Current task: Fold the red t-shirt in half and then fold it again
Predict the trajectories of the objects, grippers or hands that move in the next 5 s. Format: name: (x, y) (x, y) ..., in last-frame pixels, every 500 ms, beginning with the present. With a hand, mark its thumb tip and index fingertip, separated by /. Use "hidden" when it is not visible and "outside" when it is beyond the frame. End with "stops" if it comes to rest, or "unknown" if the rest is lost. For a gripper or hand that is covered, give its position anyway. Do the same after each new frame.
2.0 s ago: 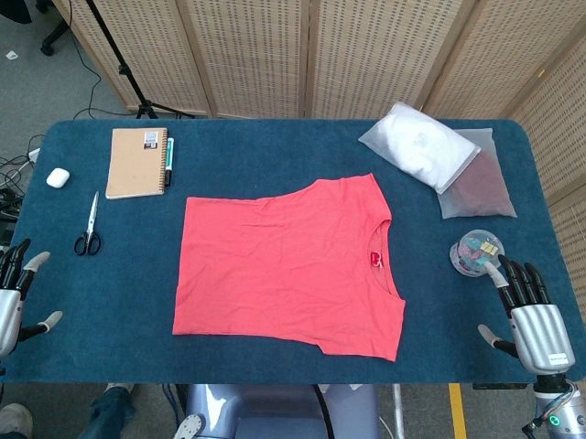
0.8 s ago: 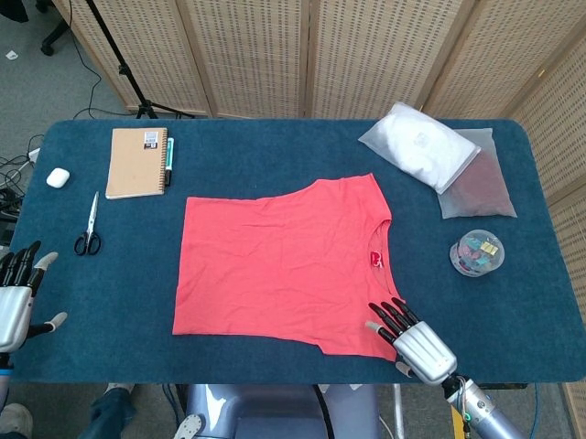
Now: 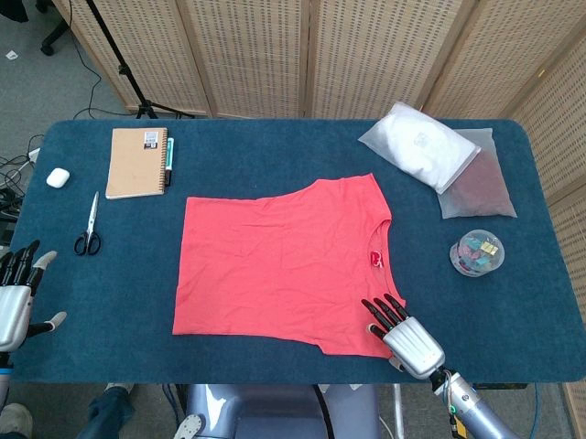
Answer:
red t-shirt: (292, 268) (291, 267) (291, 267) (291, 266) (291, 266) (291, 266) (291, 266) (291, 266) (290, 267) (286, 285) (282, 303)
left robot hand: (64, 314)/(55, 252) (67, 315)/(58, 254) (95, 327)/(96, 267) (139, 337)/(145, 300) (167, 338)/(174, 312) (177, 337)/(183, 316) (178, 330)/(180, 321) (177, 326)/(179, 320) (173, 333)/(175, 327) (168, 354)/(170, 350) (164, 365)/(168, 360)
right robot hand: (390, 359)/(369, 329) (382, 343)/(373, 335) (381, 343)/(375, 337) (382, 342)/(376, 336) (383, 340)/(378, 335) (384, 339)/(378, 333) (385, 339)/(378, 333) (385, 338)/(379, 333) (381, 348)/(373, 342) (378, 373)/(370, 368) (379, 385)/(371, 380)

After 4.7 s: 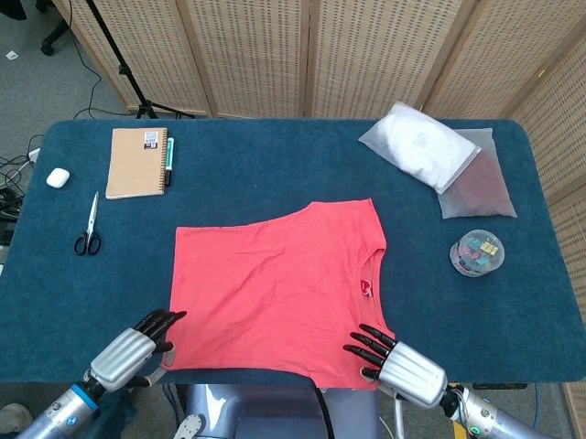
red t-shirt: (283, 296) (282, 307) (281, 294) (281, 278) (282, 272) stops
left robot hand: (165, 368)/(168, 363) (164, 362)/(167, 357) (164, 323)/(167, 316) (163, 278)/(165, 271) (164, 261)/(165, 254) (168, 255)/(168, 248) (171, 253)/(172, 237) (170, 252)/(172, 217) (165, 252)/(165, 212) (162, 254)/(164, 219) (169, 253)/(172, 228)
right robot hand: (378, 386)/(370, 381) (380, 384)/(371, 379) (376, 332)/(368, 326) (367, 271)/(362, 264) (367, 245)/(363, 237) (372, 232)/(369, 224) (373, 235)/(368, 210) (375, 244)/(367, 186) (392, 258)/(384, 197) (428, 309)/(422, 247) (438, 327)/(435, 267)

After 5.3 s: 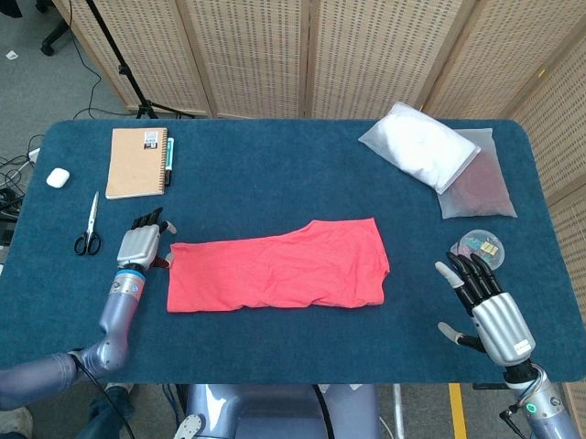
red t-shirt: (283, 269) (283, 269) (283, 269) (270, 267) (231, 263) (181, 262) (179, 262) (198, 261) (214, 261) (221, 260) (222, 260)
left robot hand: (172, 254)/(175, 231) (179, 255)/(182, 237) (179, 257)/(180, 247) (164, 253)/(164, 243) (120, 247)/(120, 238) (68, 245)/(67, 237) (84, 242)/(83, 232) (142, 236)/(144, 225) (191, 228)/(194, 218) (223, 226)/(226, 215) (239, 229)/(243, 217)
right robot hand: (439, 325)/(437, 264) (440, 324)/(438, 262) (440, 323)/(437, 262) (439, 324)/(436, 263) (437, 326)/(433, 265) (436, 326)/(430, 266) (437, 326)/(432, 265) (438, 325)/(434, 264) (442, 322)/(440, 260) (446, 318)/(445, 255) (447, 316)/(447, 252)

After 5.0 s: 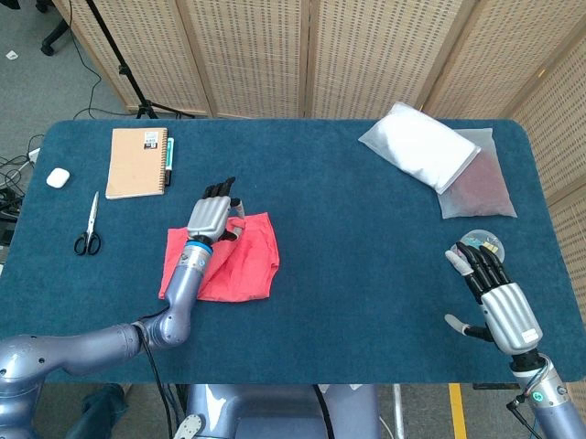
left robot hand: (239, 229)/(243, 217) (222, 239)/(227, 185) (177, 248)/(183, 224) (185, 252)/(190, 234) (190, 254)/(195, 240) (192, 249)/(198, 240) (202, 249)/(209, 242) (230, 261)/(239, 256) (244, 278)/(254, 272) (248, 287)/(262, 271) (254, 284)/(273, 240)
right robot hand: (447, 316)/(447, 252) (444, 319)/(444, 256) stops

